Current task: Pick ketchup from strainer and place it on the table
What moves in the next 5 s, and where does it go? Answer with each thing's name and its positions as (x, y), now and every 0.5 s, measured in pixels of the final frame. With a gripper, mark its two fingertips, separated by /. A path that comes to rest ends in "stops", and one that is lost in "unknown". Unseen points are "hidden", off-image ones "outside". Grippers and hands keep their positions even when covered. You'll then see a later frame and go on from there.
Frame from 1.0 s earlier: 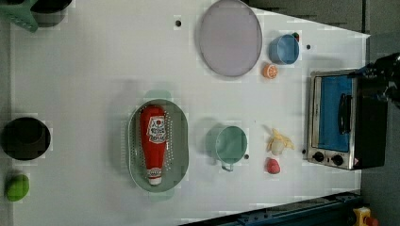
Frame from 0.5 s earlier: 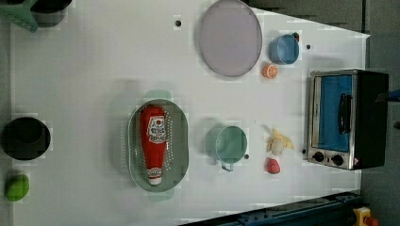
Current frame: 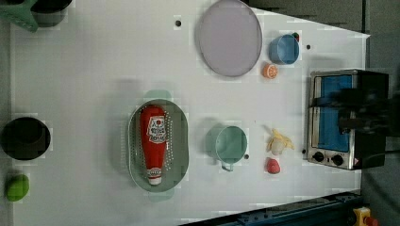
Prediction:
red ketchup bottle: (154, 142) (154, 142) (154, 142) (154, 142) (154, 142) (156, 141) (165, 141) (174, 141) (232, 112) (300, 79) (333, 97)
black robot gripper: (311, 102)/(339, 123) (218, 135)/(236, 137) (160, 153)/(182, 159) (153, 144)/(174, 147) (147, 142)/(168, 144) (140, 133)/(166, 134) (150, 132)/(175, 135) (160, 131)/(184, 135) (219, 101)/(242, 107) (288, 66)/(310, 73) (323, 85)/(345, 95)

